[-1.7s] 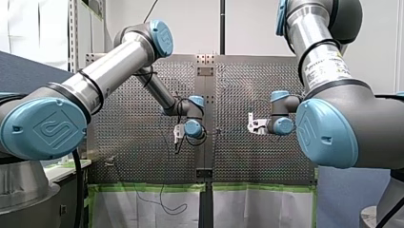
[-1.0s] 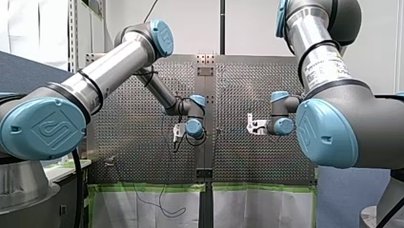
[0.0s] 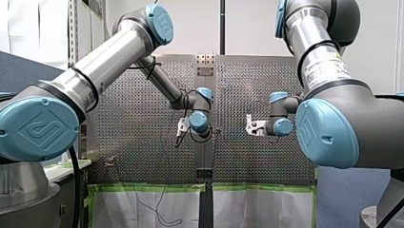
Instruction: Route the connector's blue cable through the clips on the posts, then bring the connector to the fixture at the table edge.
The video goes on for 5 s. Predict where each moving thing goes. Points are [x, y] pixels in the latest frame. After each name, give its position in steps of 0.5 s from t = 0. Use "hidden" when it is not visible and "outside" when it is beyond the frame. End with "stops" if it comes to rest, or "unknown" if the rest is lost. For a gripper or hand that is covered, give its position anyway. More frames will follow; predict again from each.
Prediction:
robot's left gripper: [206, 133] [212, 132] [214, 130] [216, 130] [216, 131] [217, 130] [217, 132] [214, 129] [204, 119] [197, 111] [191, 106]

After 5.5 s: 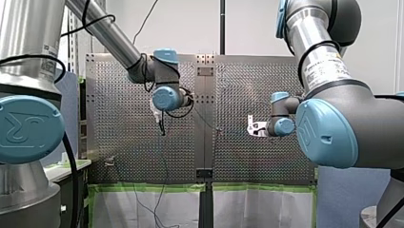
thin blue cable with connector: [173, 145] [173, 144] [174, 144] [178, 141] [181, 138] [184, 135] [187, 130] [191, 126] [191, 128] stops
robot's left gripper: [188, 98] [183, 100] [174, 125] [173, 126] [170, 125] [169, 125] stops
robot's right gripper: [259, 131] [258, 131] [260, 131] [264, 122] [270, 105] [279, 87] [288, 73] [297, 73] [299, 89] [297, 96] [300, 94]

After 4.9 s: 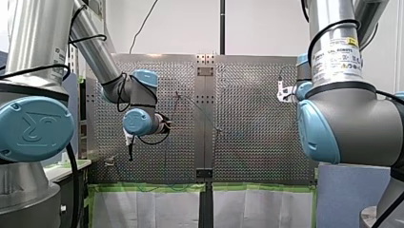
robot's right gripper: [298, 94] [309, 93] [302, 95] [295, 99] [295, 98] [300, 97] [302, 97] [300, 98] stops

